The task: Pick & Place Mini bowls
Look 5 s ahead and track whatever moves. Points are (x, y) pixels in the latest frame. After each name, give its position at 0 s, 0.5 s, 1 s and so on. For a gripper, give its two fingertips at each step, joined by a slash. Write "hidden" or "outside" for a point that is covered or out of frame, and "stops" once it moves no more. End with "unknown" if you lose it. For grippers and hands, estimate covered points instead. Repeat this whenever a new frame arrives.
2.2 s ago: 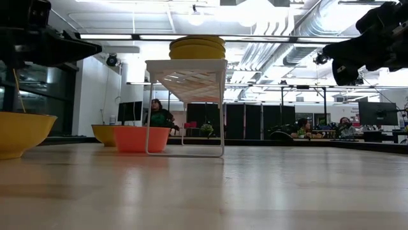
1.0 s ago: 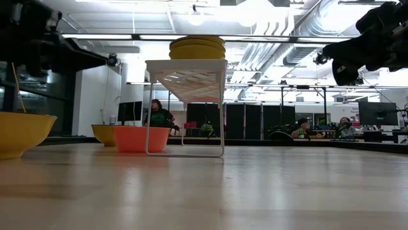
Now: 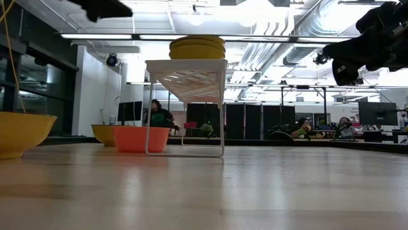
robot's left gripper: (130, 10)/(131, 13) (149, 30)/(149, 31) (131, 63)/(133, 61) (115, 88)/(119, 86) (106, 102)/(113, 100) (98, 114)/(107, 114) (98, 125)/(108, 124) (97, 125)/(104, 125) (98, 130)/(103, 130) (102, 132)/(106, 132) (106, 128)/(107, 128)

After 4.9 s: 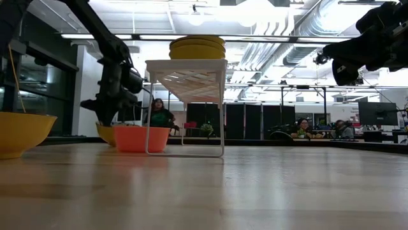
yellow bowl: (117, 135) (120, 120) (127, 90) (138, 64) (147, 47) (158, 34) (169, 24) (186, 25) (192, 31) (195, 38) (198, 45)
robot's left gripper: (107, 129)/(107, 129) (110, 114)/(110, 114) (119, 90)/(119, 90) (131, 67)/(131, 67) (141, 52)/(141, 52) (153, 42)/(153, 42) (157, 33)/(157, 33) (172, 32)/(172, 32) (182, 32)/(182, 32) (185, 44)/(185, 44) (184, 46)/(186, 44)
robot's right gripper: (324, 50)/(324, 50) (324, 50)/(324, 50) (324, 50)/(324, 50) (324, 50)/(324, 50) (324, 50)/(324, 50) (324, 50)/(324, 50) (324, 50)/(324, 50) (339, 39)/(339, 39) (355, 30)/(355, 30) (366, 25)/(366, 25) (371, 23)/(371, 23)

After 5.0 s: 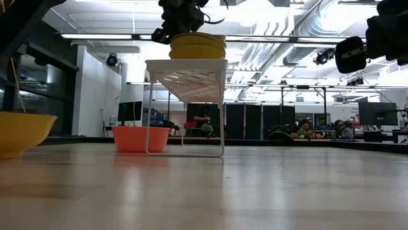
orange bowl: (142, 139) (142, 139) (142, 139) (142, 139) (142, 139) (142, 139) (142, 139) (142, 139) (142, 139) (132, 139) (117, 138)
robot's left gripper: (184, 46)/(186, 44) (183, 44)/(185, 42) (180, 38)/(185, 32) (155, 28)/(161, 22) (121, 56)/(128, 52) (126, 93)/(126, 91) (126, 110)/(125, 107) (128, 118)/(129, 116) (136, 129)/(138, 126) (119, 138)/(120, 138) (102, 133)/(106, 132)

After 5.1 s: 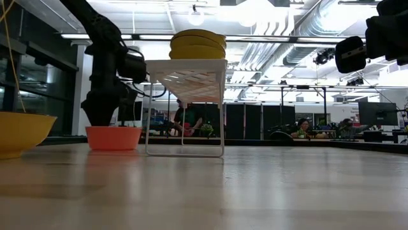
orange bowl: (113, 138) (113, 138) (102, 138) (107, 128) (122, 98) (144, 73) (164, 67) (180, 68) (188, 71) stops
robot's left gripper: (102, 133)/(107, 131) (101, 133)/(104, 131) (97, 132)/(98, 132) (103, 124)/(103, 123) (118, 94)/(118, 94) (134, 72)/(134, 72) (159, 61)/(159, 61) (184, 58)/(184, 58) (189, 61)/(189, 61) (191, 68)/(191, 68) (190, 70)/(192, 67)

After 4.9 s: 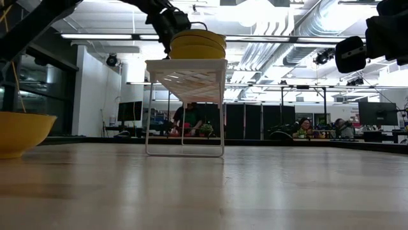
yellow bowl: (6, 135) (6, 135) (6, 135) (6, 135) (6, 135) (6, 135) (6, 135) (19, 129) (59, 95) (106, 53) (152, 12)
robot's left gripper: (190, 69)/(191, 68) (173, 65)/(176, 63) (143, 59)/(147, 56) (99, 66)/(101, 62) (56, 102)/(51, 97) (38, 118)/(27, 115) (32, 134)/(19, 132) (30, 130)/(29, 130) (74, 88)/(73, 88) (97, 42)/(97, 42) (145, 20)/(145, 19)

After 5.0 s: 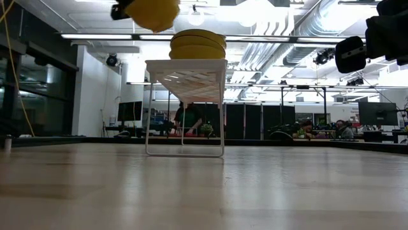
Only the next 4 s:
yellow bowl: (152, 12) (171, 17) (190, 22) (198, 28) (199, 33) (199, 36) stops
robot's left gripper: (145, 20)/(145, 19) (172, 19)/(172, 19) (187, 28)/(187, 28) (191, 34)/(191, 33) (190, 37)/(193, 32) (187, 27)/(190, 22) (145, 13)/(149, 7) (122, 19)/(127, 13) (165, 22)/(169, 17)

